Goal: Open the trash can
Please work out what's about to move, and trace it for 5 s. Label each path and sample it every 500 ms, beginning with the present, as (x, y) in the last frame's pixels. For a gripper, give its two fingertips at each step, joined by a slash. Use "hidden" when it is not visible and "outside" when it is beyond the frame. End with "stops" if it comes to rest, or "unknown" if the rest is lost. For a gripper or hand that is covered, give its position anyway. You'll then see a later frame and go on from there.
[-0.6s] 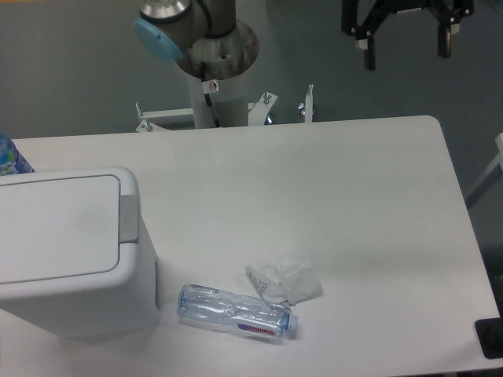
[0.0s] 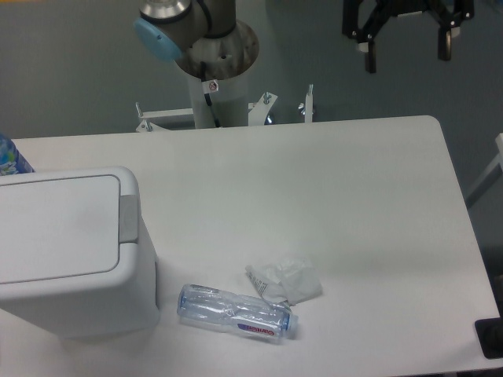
black two-finger gripper: (371, 72)/(445, 60) (340, 105)/(409, 95) (309, 138)/(373, 130) (274, 165)/(337, 159) (236, 187)/(300, 184) (231, 188)/(296, 186) (226, 190)/(292, 188) (220, 198)/(286, 197) (214, 204)/(280, 203) (184, 211)/(249, 212) (153, 218)/(219, 221)

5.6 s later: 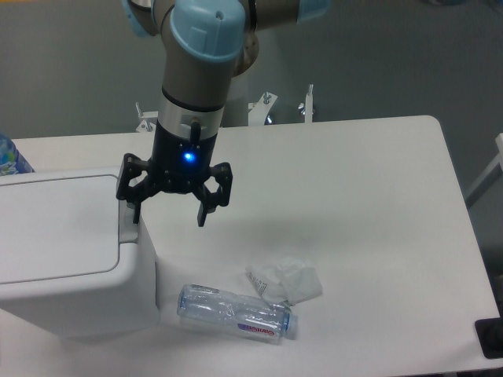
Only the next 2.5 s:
black two-finger gripper: (136, 222)/(200, 225) (134, 225)/(198, 229) (133, 226)/(197, 230) (131, 227)/(195, 231) (131, 228)/(195, 232) (163, 221)/(233, 221)

